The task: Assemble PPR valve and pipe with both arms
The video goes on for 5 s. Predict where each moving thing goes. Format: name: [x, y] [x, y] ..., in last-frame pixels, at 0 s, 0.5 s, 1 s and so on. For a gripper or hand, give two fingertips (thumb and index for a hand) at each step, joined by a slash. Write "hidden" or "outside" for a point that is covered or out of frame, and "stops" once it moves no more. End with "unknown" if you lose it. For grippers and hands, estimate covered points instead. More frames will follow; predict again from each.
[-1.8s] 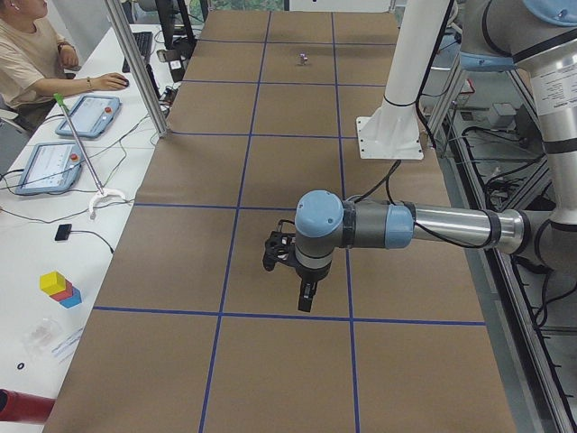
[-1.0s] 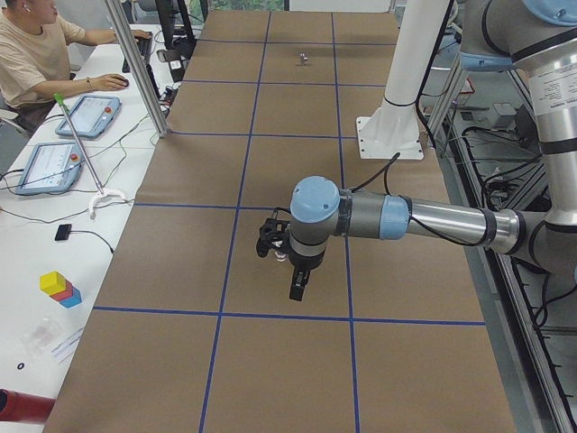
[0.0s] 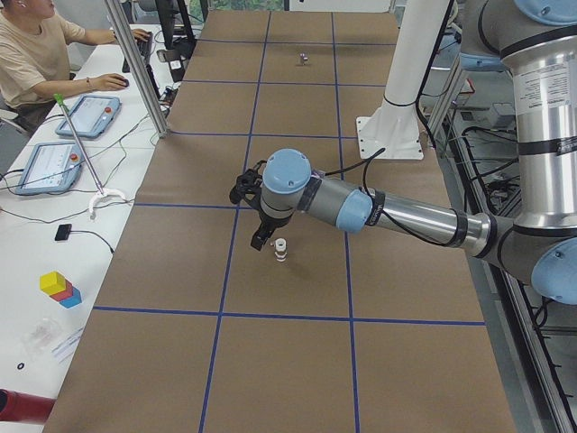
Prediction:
white PPR valve: [280, 250] [280, 250] [280, 250] [280, 250] [280, 250] [280, 249] [280, 237] [280, 226] [281, 187] [285, 149] [295, 125]
hand on the left: [119, 78]/[129, 82] [119, 78]/[129, 82] [119, 78]/[129, 82] [119, 78]/[129, 82] [119, 78]/[129, 82] [117, 77]/[127, 82] [95, 74]/[104, 78] [72, 70]/[80, 74] [59, 84]/[66, 89] [50, 96]/[57, 102] [50, 96]/[57, 102]
hand on the right: [141, 38]/[149, 37] [133, 43]/[141, 44] [126, 49]/[133, 51] [118, 54]/[124, 59] [118, 54]/[124, 58] [114, 52]/[120, 56] [68, 36]/[68, 34] [22, 19]/[17, 12] outside outside outside
robot's left gripper: [260, 245]/[278, 219] [271, 240]/[285, 215] [269, 252]/[284, 231] [275, 252]/[288, 232] [273, 255]/[286, 235] [274, 257]/[286, 239] [277, 252]/[283, 242] [276, 227]/[280, 217] [275, 190]/[277, 180] [289, 146]/[289, 137] [295, 127]/[294, 121]

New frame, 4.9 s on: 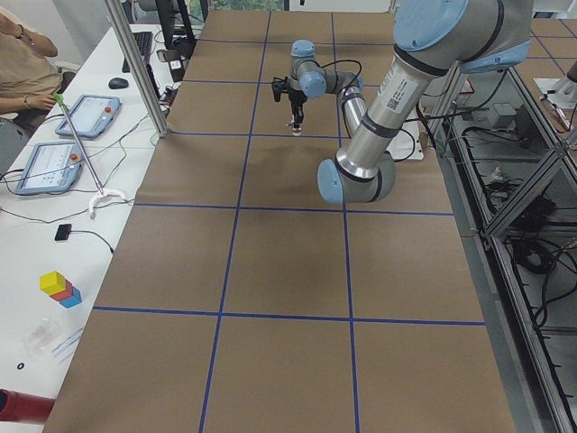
hand on the left: [50, 96]/[57, 102] [50, 96]/[57, 102] [50, 96]/[57, 102] [50, 96]/[57, 102] [50, 96]/[57, 102] [50, 96]/[57, 102] [49, 97]/[56, 103] [43, 77]/[51, 83] [38, 57]/[46, 63] [33, 37]/[42, 43] [30, 33]/[39, 39]
robot's left gripper: [296, 128]/[294, 121] [292, 127]/[290, 121] [291, 129]/[289, 123] [291, 130]/[289, 123] [291, 131]/[288, 122] [290, 127]/[288, 114] [293, 126]/[295, 111] [280, 147]/[290, 133] [257, 204]/[276, 187] [252, 243]/[271, 222] [251, 245]/[270, 223]
robot's right gripper: [302, 9]/[299, 4] [302, 9]/[299, 4] [302, 9]/[299, 4] [302, 9]/[299, 4] [302, 9]/[299, 4] [302, 9]/[299, 4] [301, 9]/[298, 4] [299, 15]/[298, 10] [298, 29]/[297, 22] [298, 47]/[297, 39] [300, 60]/[298, 51]

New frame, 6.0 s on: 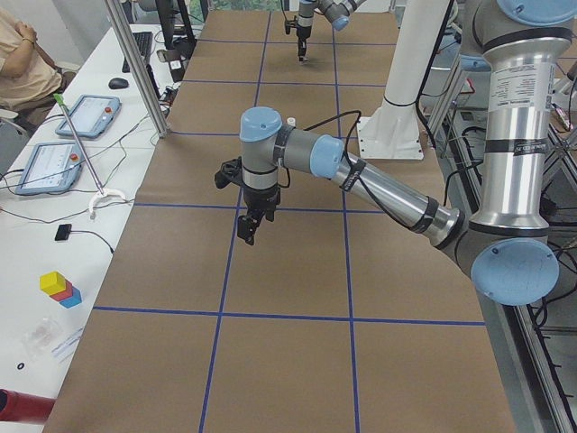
small metal pipe fitting: [304, 59] [304, 59] [304, 59] [301, 60] [296, 63] [290, 66] [290, 79] [290, 94] [290, 109] [291, 113] [292, 114]
robot's left gripper: [250, 244]/[269, 222] [251, 244]/[269, 223] [251, 244]/[269, 223] [251, 246]/[270, 225] [255, 266]/[272, 241] [277, 306]/[291, 275] [287, 311]/[299, 279] stops
robot's right gripper: [301, 64]/[300, 60] [301, 64]/[300, 59] [302, 64]/[301, 60] [301, 62]/[301, 60] [292, 63]/[291, 60] [287, 69]/[288, 67] [286, 92]/[287, 89] [284, 109]/[286, 106] [287, 114]/[289, 110] stops

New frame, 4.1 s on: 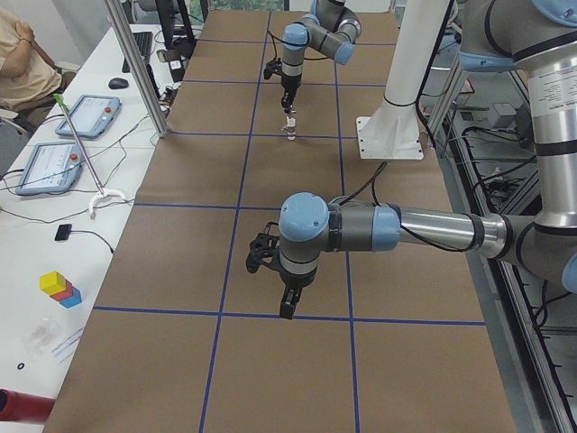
hand on the left: [25, 27]/[32, 32] [25, 27]/[32, 32] [26, 27]/[33, 33] [33, 31]/[41, 36] [41, 35]/[50, 39] [43, 54]/[52, 58] [36, 99]/[44, 105] [33, 114]/[40, 120] stops

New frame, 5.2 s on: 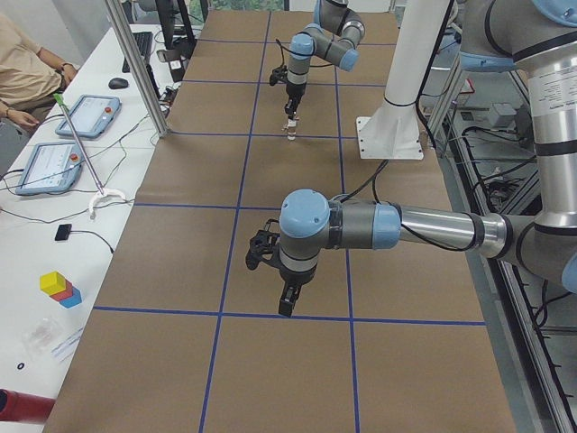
robot's left gripper: [288, 311]/[299, 279] [287, 310]/[299, 278] [287, 310]/[299, 278] [287, 310]/[299, 278] [287, 310]/[299, 278] [287, 310]/[299, 278] [289, 313]/[300, 281] [289, 317]/[298, 284] [286, 316]/[294, 283] [288, 323]/[294, 289] [288, 324]/[296, 290]
robot's right gripper: [291, 120]/[293, 116] [290, 120]/[292, 117] [288, 120]/[291, 117] [287, 121]/[291, 114] [286, 120]/[291, 114] [282, 117]/[288, 108] [272, 94]/[279, 83] [265, 54]/[268, 43] [274, 31]/[272, 20] [290, 17]/[288, 8] [308, 13]/[307, 5]

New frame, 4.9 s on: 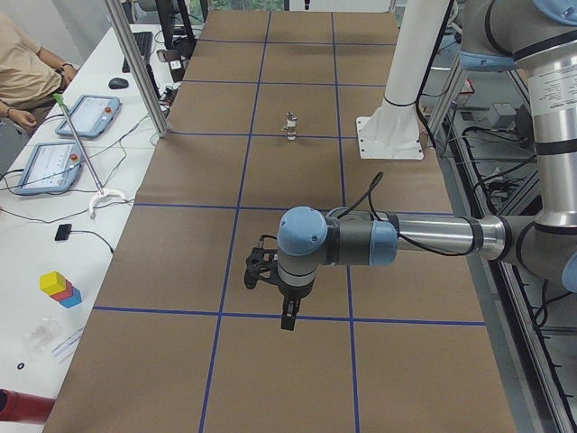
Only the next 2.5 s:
robot's right gripper: [306, 14]/[305, 6] [312, 13]/[312, 4] [315, 13]/[315, 5] [315, 12]/[315, 4] [315, 10]/[315, 2] [316, 7]/outside

